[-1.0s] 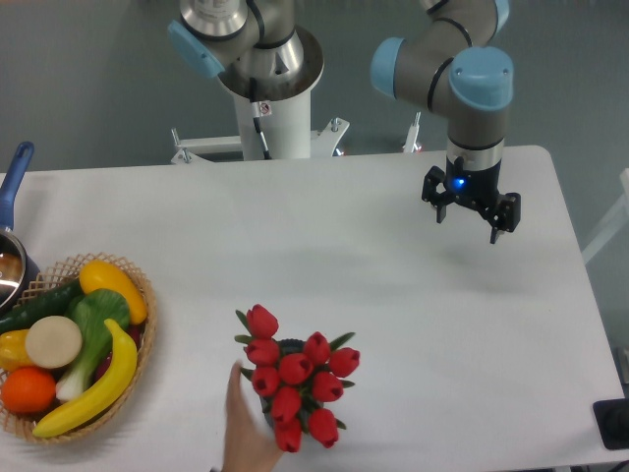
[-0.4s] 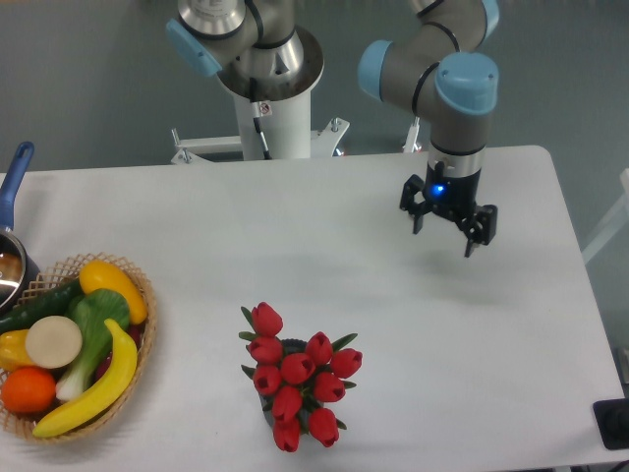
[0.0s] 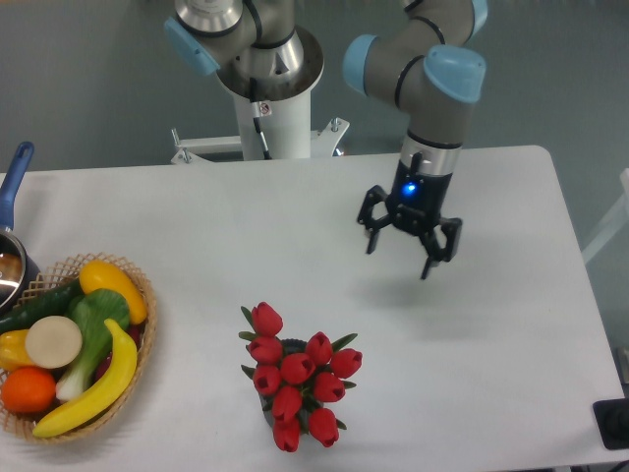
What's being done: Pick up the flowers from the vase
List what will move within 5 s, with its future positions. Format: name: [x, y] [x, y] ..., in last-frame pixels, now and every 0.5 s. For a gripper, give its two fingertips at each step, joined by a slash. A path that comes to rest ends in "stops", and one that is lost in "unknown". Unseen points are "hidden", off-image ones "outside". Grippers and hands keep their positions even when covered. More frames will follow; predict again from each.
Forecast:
red tulip bouquet: [298, 377] [298, 377] [298, 377] [298, 377] [298, 378] [298, 380] [312, 371] [340, 357] [384, 316] [439, 266] [485, 263]
gripper: [430, 267]/[379, 246] [351, 300]/[302, 268] [346, 364]/[292, 324] [343, 390]/[290, 347] [316, 401]/[267, 357] [290, 384]/[290, 384] [294, 376]/[294, 376] [312, 367]/[312, 367] [338, 339]/[338, 339] [396, 285]/[396, 285] [464, 298]/[464, 298]

